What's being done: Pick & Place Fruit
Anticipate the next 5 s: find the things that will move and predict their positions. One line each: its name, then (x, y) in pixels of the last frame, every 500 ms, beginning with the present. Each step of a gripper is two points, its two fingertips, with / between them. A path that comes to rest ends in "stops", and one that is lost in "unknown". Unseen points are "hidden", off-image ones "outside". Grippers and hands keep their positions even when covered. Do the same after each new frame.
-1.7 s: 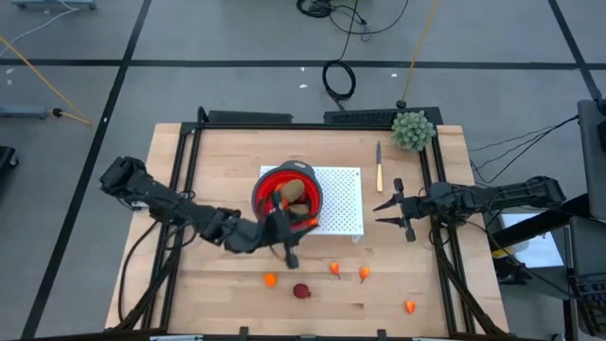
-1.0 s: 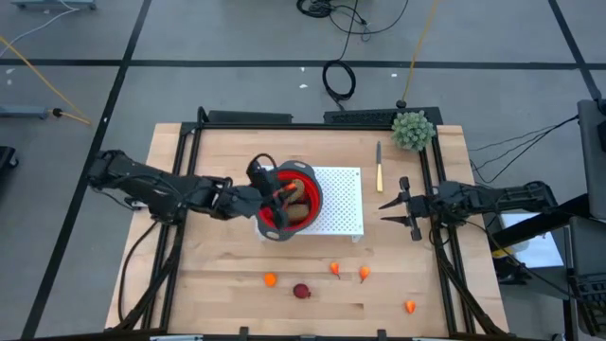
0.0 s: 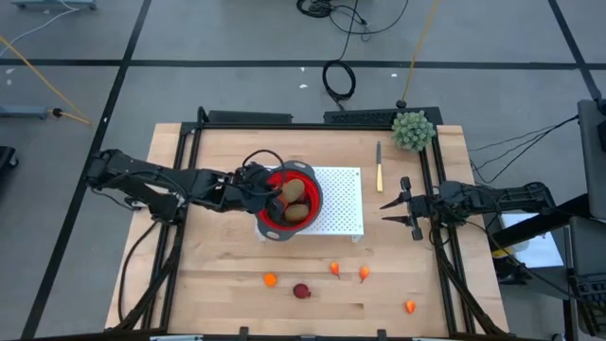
robot's left gripper: (278, 186)/(282, 190) (279, 191)/(282, 195) (277, 189)/(284, 196) (272, 183)/(278, 190) (271, 231)/(272, 237) (270, 277)/(269, 277) (274, 285)/(274, 287) (275, 283)/(275, 285) (274, 272)/(274, 284) stops

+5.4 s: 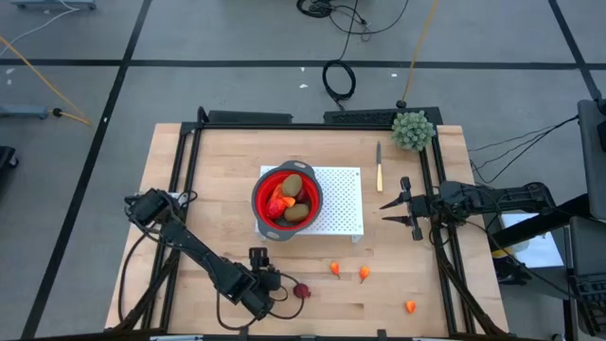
small round orange: hidden hidden hidden (288, 316) (283, 331) (280, 339) (288, 328) (290, 285) (287, 257) (284, 235) (281, 212)
robot's left gripper: (271, 266)/(271, 284) (271, 271)/(270, 282) (280, 283)/(279, 294) (293, 317)/(288, 330) outside (285, 339)/outside (290, 335)/outside (294, 279)/(295, 292) (279, 243)/(284, 252) (276, 224)/(281, 231) (279, 208)/(287, 215)

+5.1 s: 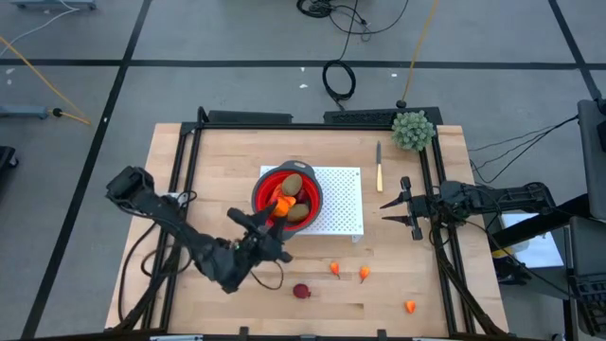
small round orange: (280, 207) (287, 201) (294, 195) (297, 185) (295, 183) (304, 190) hidden hidden hidden hidden (307, 202)
robot's left gripper: (279, 202)/(287, 210) (281, 182)/(290, 189) (306, 204)/(312, 214) (295, 180)/(301, 190) (296, 180)/(300, 188) (305, 184)/(309, 194) (304, 189)/(308, 198) (304, 194)/(308, 204) (302, 189)/(308, 204) (300, 215)/(304, 230) (293, 257)/(293, 271)

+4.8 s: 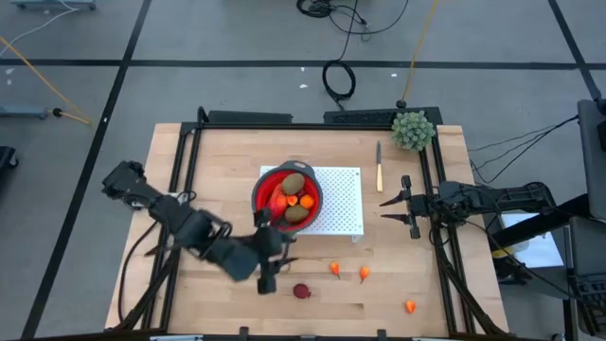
robot's left gripper: (298, 241)/(299, 257) (296, 283)/(295, 294) (306, 294)/(304, 303) (307, 291)/(305, 301) (302, 282)/(298, 302) (307, 280)/(303, 304) (307, 277)/(304, 300) (306, 277)/(303, 298) (304, 281)/(302, 294) (314, 299)/(308, 314) outside

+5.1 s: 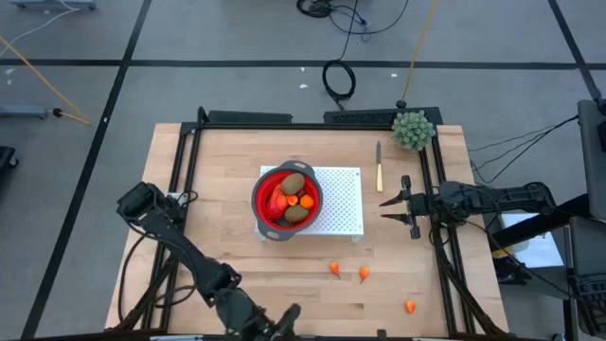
dark red round fruit: hidden hidden hidden hidden hidden (291, 257) (292, 206) (281, 178) (275, 181) (270, 183) (272, 185)
robot's left gripper: outside outside outside outside (317, 308)/(312, 326) (295, 246)/(300, 260) (294, 194)/(302, 209) (281, 169)/(287, 184) (271, 167)/(278, 179) (265, 182)/(273, 192) (266, 184)/(274, 194)

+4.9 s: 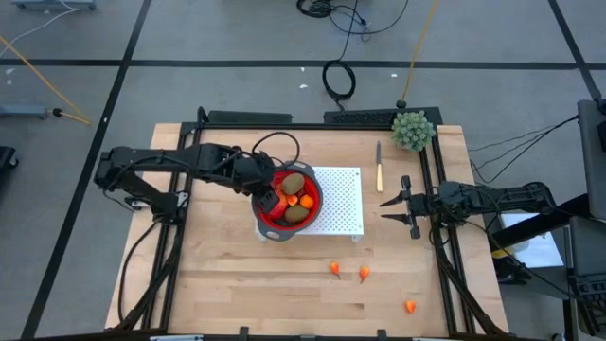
dark red round fruit: (271, 184) (276, 190) (277, 194) (281, 197) (283, 202) (285, 203) stops
robot's left gripper: (266, 183)/(274, 193) (272, 189)/(280, 199) (272, 192)/(280, 203) (274, 195)/(281, 206) (273, 193)/(282, 209) (271, 191)/(280, 207) (271, 177)/(278, 191) (263, 177)/(267, 187) (256, 189)/(258, 193) (254, 199)/(254, 200) (251, 203)/(251, 204)
robot's right gripper: (381, 215)/(380, 206) (381, 215)/(380, 206) (381, 215)/(380, 206) (381, 215)/(380, 207) (381, 215)/(380, 207) (381, 215)/(380, 207) (381, 216)/(380, 207) (380, 217)/(379, 208) (380, 218)/(379, 209) (382, 234)/(378, 225) (382, 259)/(377, 250)

